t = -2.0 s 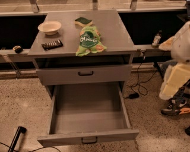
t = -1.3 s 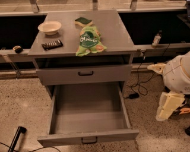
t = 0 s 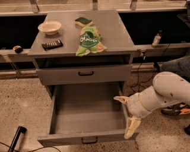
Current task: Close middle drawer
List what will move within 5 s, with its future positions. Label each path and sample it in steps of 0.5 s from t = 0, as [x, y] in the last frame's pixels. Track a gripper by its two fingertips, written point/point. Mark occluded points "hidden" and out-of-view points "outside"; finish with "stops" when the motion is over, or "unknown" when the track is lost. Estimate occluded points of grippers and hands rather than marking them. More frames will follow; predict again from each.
robot gripper: [114, 98]/[126, 138] [112, 101]/[123, 137] [108, 110]/[114, 135] [106, 119]/[108, 131] [107, 124]/[107, 128] [107, 126]/[107, 128] [106, 131]/[106, 134] [104, 138]/[105, 141] [103, 142]/[104, 145] [104, 142]/[105, 145] [105, 141]/[106, 143]

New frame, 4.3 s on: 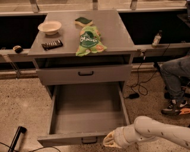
grey drawer with black handle: [88, 113] [88, 113] [88, 112] [88, 110] [88, 107] [88, 105] [88, 104] [88, 101] [87, 98] [87, 95] [87, 90]
robot gripper: [103, 142]/[104, 145] [105, 142]/[106, 144] [106, 139]/[106, 142] [106, 137]/[106, 139] [104, 134]/[104, 136] [102, 131]/[102, 133] [101, 129]/[101, 130] [100, 126]/[100, 127] [99, 121]/[99, 122] [99, 115]/[99, 116] [101, 107]/[101, 109]

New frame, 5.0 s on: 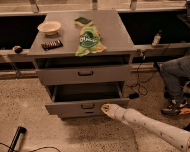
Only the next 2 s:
grey drawer with black handle: [87, 90] [87, 87] [87, 85] [86, 84] [86, 83]
robot gripper: [101, 107]/[101, 109] [102, 102]/[102, 103] [103, 99]/[103, 100] [103, 97]/[103, 98] [103, 95]/[103, 96]

